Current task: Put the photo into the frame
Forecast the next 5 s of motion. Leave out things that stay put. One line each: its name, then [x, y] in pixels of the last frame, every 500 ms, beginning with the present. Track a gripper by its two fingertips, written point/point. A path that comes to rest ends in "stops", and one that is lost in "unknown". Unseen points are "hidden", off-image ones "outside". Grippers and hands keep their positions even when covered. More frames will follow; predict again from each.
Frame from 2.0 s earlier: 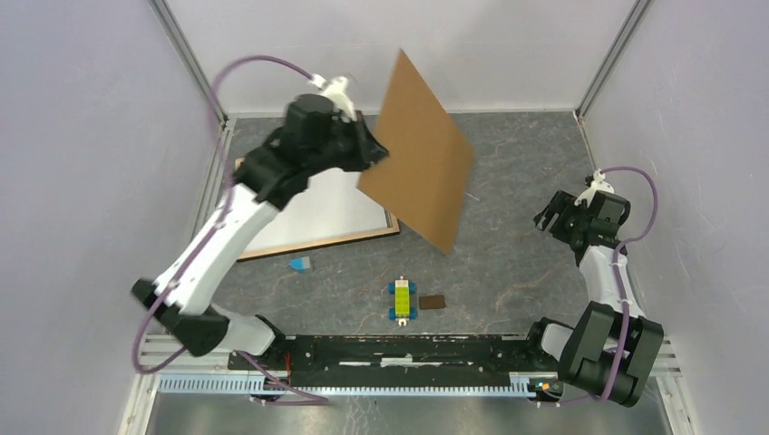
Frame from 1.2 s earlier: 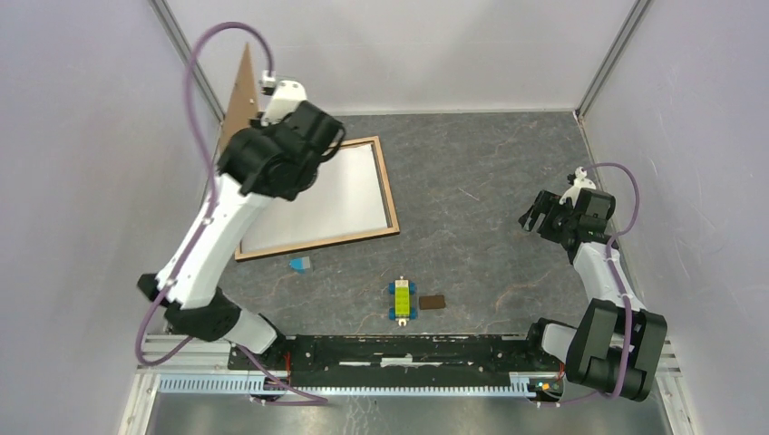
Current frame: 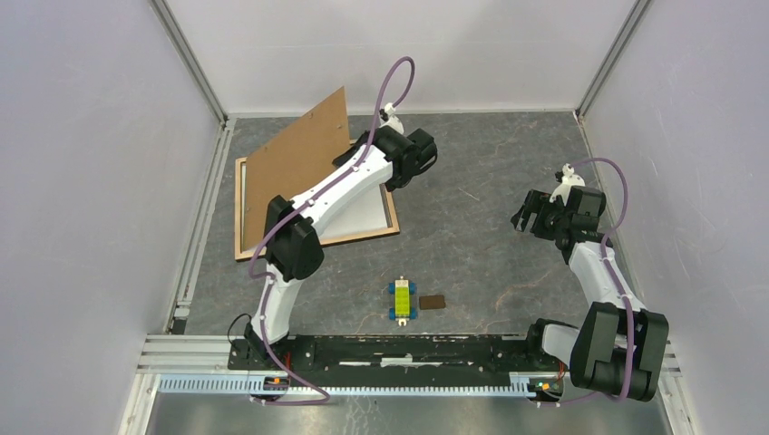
brown backing board: [296, 173] [295, 175] [293, 178] [288, 181] [282, 184] [279, 190] [282, 200] [285, 205] stops
wooden picture frame: [312, 196] [310, 197] [307, 200] [301, 203] [294, 207] [288, 209] stops
robot's left gripper: [334, 162]/[334, 162] [336, 166]/[336, 166] [334, 171]/[334, 171] [332, 172]/[332, 172] [320, 178]/[320, 178] [321, 183]/[322, 184] [321, 190]/[339, 199] [328, 197]/[355, 208] [338, 197]/[370, 205] [355, 203]/[384, 199] [366, 177]/[393, 171]
robot's right gripper: [512, 219]/[538, 225] [511, 218]/[537, 224] [507, 217]/[533, 222] [504, 219]/[530, 224] [503, 220]/[529, 224] [502, 220]/[528, 224] [502, 222]/[528, 227] [502, 223]/[528, 227] [503, 223]/[529, 227] [498, 226]/[525, 228] [497, 230]/[524, 232]

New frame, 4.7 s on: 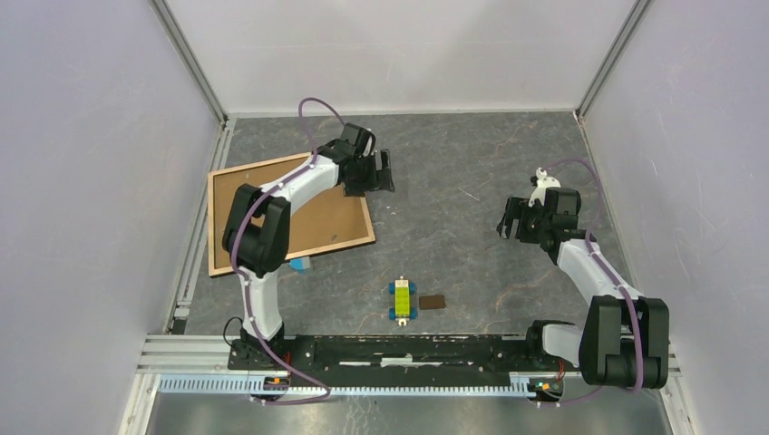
brown backing board: [287, 209] [287, 209] [287, 209] [286, 210] [302, 211] [368, 203] [380, 202] stops
wooden picture frame: [287, 209] [287, 209] [287, 209] [286, 210] [302, 211] [368, 203] [380, 202] stops
robot's left gripper: [365, 194]/[393, 189] [364, 172]/[391, 165] [356, 178]/[383, 170] [350, 184]/[378, 175] [375, 191]/[403, 184] [448, 192]/[474, 189] [330, 163]/[361, 156] [296, 196]/[324, 185] [298, 204]/[319, 196] [302, 200]/[310, 197] [303, 200]/[309, 197]
robot's right gripper: [498, 228]/[525, 230] [497, 230]/[523, 232] [497, 230]/[523, 233] [496, 230]/[523, 233] [495, 231]/[522, 233] [494, 230]/[525, 233] [471, 207]/[499, 206] [453, 168]/[480, 167] [438, 185]/[464, 180] [440, 190]/[463, 184] [442, 184]/[459, 182]

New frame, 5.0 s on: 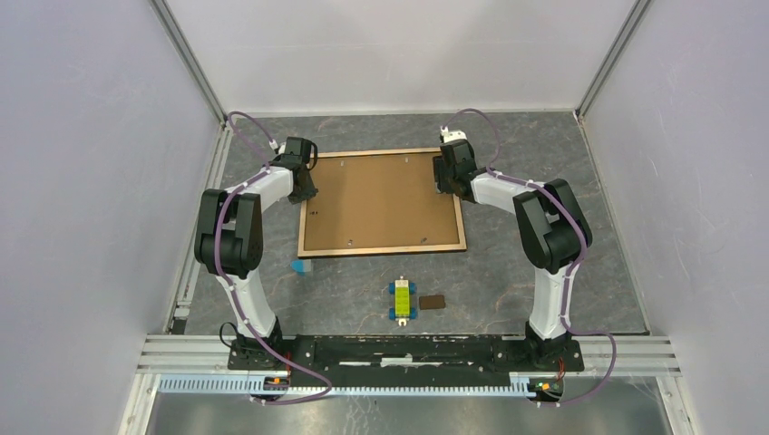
brown backing board: [381, 202] [381, 202] [381, 202] [380, 200] [380, 192] [387, 189] [398, 192] [398, 192] [398, 192] [397, 200] [399, 202]
wooden picture frame: [381, 202] [381, 202] [381, 202] [380, 200] [380, 192] [387, 189] [398, 192] [398, 192] [398, 192] [397, 200] [399, 202]
robot's left gripper: [303, 200]/[309, 197] [303, 200]/[309, 197] [303, 200]/[309, 197] [302, 200]/[308, 197] [299, 203]/[303, 198] [329, 224]/[330, 219] [331, 233]/[342, 209] [316, 152]/[344, 141] [321, 178]/[348, 171] [319, 209]/[341, 199] [329, 229]/[348, 218]
robot's right gripper: [443, 184]/[459, 182] [449, 182]/[456, 181] [448, 183]/[457, 183] [435, 183]/[465, 181] [448, 188]/[479, 188] [439, 200]/[469, 203] [449, 205]/[477, 213] [444, 209]/[472, 213] [442, 206]/[469, 211] [438, 196]/[465, 201] [433, 181]/[460, 183]

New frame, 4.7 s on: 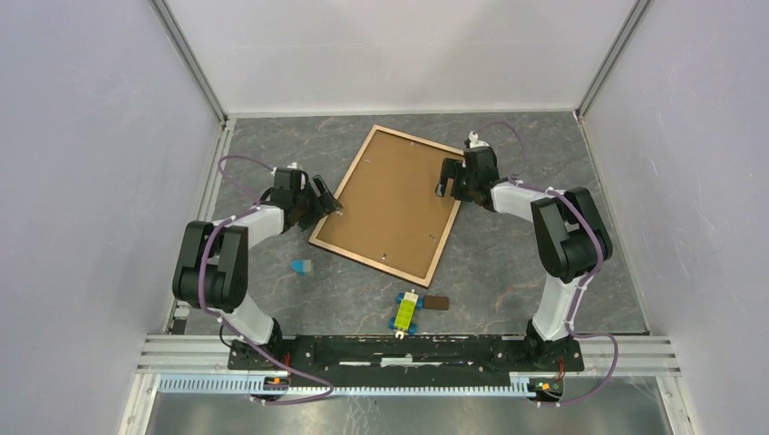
robot's left gripper: [322, 220]/[343, 207] [338, 237]/[354, 229] [344, 241]/[355, 235] stops
robot's right gripper: [436, 190]/[463, 194] [435, 180]/[463, 180] [443, 161]/[472, 162] [446, 159]/[471, 157] [451, 164]/[471, 163] [456, 163]/[469, 162] [461, 163]/[467, 164] [449, 162]/[471, 166] [454, 198]/[481, 191] [456, 220]/[477, 211] [456, 220]/[474, 213]

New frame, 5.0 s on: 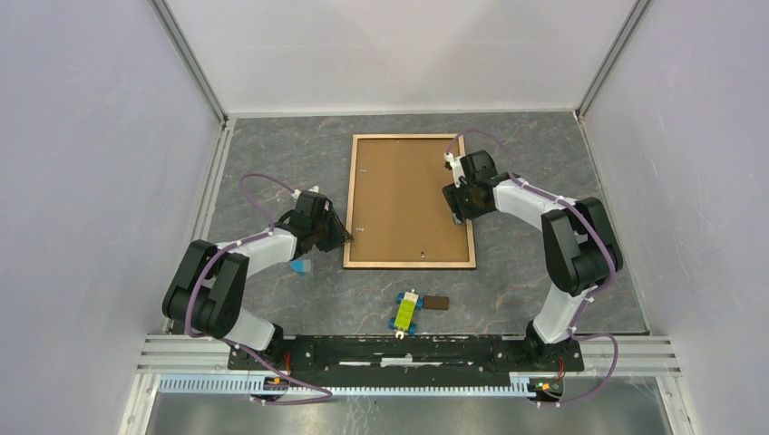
brown backing board: [410, 199] [410, 199] [410, 199] [409, 200] [407, 200] [401, 198] [390, 197] [386, 197] [386, 197] [388, 196] [395, 196]
wooden picture frame: [410, 199] [410, 199] [410, 199] [409, 200] [407, 200] [401, 198] [390, 197] [386, 197] [386, 197] [388, 196] [395, 196]
robot's left gripper: [346, 241]/[352, 238] [346, 241]/[352, 238] [346, 241]/[352, 238] [346, 242]/[351, 239] [345, 242]/[353, 238] [356, 251]/[370, 244] [410, 275]/[428, 270] [407, 226]/[434, 226] [293, 219]/[321, 201] [292, 235]/[316, 216] [311, 241]/[324, 229]
robot's right gripper: [456, 220]/[474, 213] [457, 219]/[470, 214] [460, 218]/[470, 216] [464, 220]/[470, 220] [452, 218]/[469, 219] [436, 199]/[462, 195] [400, 164]/[423, 159] [416, 165]/[445, 160] [444, 207]/[474, 203] [444, 203]/[473, 201] [456, 195]/[484, 199]

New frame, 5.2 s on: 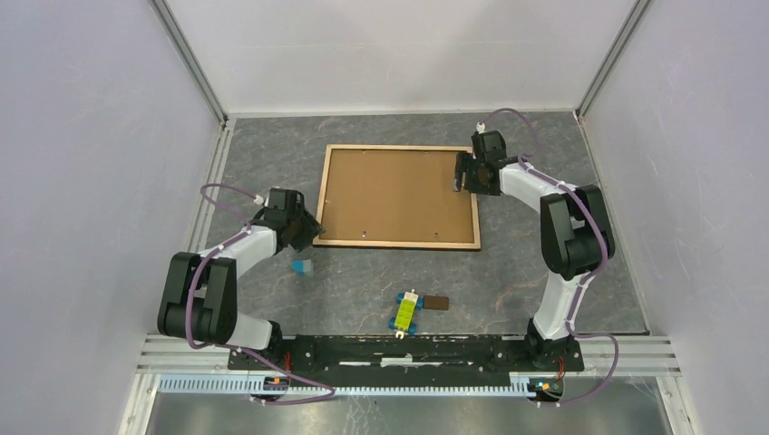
brown backing board: [399, 196] [400, 195] [400, 195] [400, 195] [399, 194] [396, 191] [392, 197] [389, 202] [389, 202] [389, 202] [386, 208]
wooden picture frame: [399, 196] [400, 195] [400, 195] [400, 195] [399, 194] [396, 191] [392, 197] [389, 202] [389, 202] [389, 202] [386, 208]
robot's left gripper: [313, 241]/[324, 230] [315, 240]/[325, 231] [317, 239]/[325, 231] [317, 239]/[325, 231] [316, 239]/[327, 229] [319, 241]/[331, 230] [350, 274]/[374, 264] [321, 204]/[349, 189] [313, 172]/[337, 155] [326, 171]/[351, 161] [319, 209]/[341, 195]
robot's right gripper: [458, 188]/[483, 191] [465, 185]/[484, 185] [468, 180]/[480, 181] [472, 181]/[478, 182] [454, 180]/[477, 186] [441, 171]/[467, 172] [423, 148]/[449, 150] [436, 178]/[464, 179] [447, 220]/[473, 226] [439, 211]/[462, 218] [435, 182]/[458, 190]

